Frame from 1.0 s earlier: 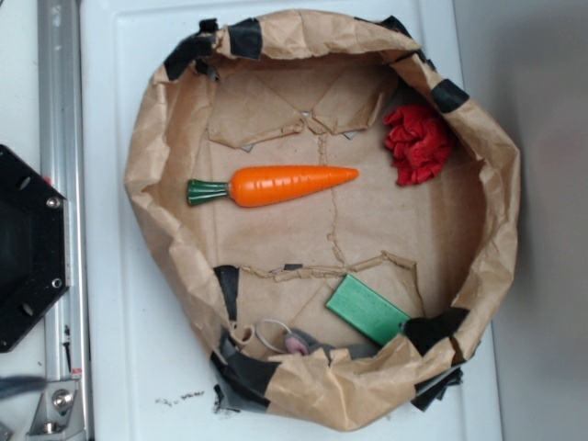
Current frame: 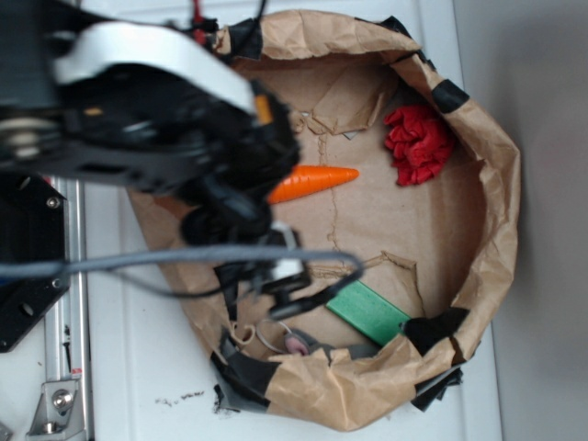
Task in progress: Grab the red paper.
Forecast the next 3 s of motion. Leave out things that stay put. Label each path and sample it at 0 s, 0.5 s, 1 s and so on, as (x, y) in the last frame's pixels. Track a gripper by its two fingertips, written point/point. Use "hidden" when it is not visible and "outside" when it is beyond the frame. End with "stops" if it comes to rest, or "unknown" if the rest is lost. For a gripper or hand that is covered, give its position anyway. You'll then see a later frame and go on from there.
crumpled red paper: (419, 144) (419, 144) (419, 144) (423, 140) (396, 152) (345, 197) (315, 223)
black robot gripper: (262, 115)/(230, 202) (329, 109)/(324, 192) (397, 103)/(419, 182) (407, 115)/(420, 164) (380, 130)/(388, 176) (333, 168)/(335, 220) (305, 191)/(303, 246)

